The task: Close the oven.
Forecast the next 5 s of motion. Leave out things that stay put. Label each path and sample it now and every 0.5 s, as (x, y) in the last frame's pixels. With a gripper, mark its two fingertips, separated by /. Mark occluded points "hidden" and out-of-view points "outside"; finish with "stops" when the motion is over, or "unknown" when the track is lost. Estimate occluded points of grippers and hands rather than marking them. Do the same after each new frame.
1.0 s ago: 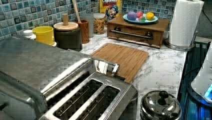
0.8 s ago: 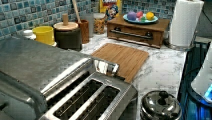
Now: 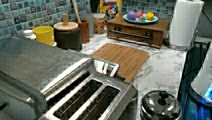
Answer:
toaster oven door with metal handle: (89, 66) (89, 66) (89, 66) (89, 66) (89, 66) (89, 66) (88, 65) (86, 63) (79, 59) (70, 54) (65, 51)
black robot gripper: (93, 13)/(95, 12) (98, 26)/(100, 25) (95, 34)/(97, 33) (99, 51)/(100, 50) (98, 56)/(100, 55) (97, 59)/(99, 58) (96, 59)/(98, 58) (95, 57)/(98, 56) (83, 53)/(86, 52) (69, 49)/(71, 48) (58, 46)/(60, 45)

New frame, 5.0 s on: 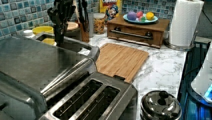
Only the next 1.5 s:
black robot gripper: (58, 46)/(60, 45) (57, 45)/(59, 44) (56, 18)/(58, 18) (58, 16)/(60, 16)

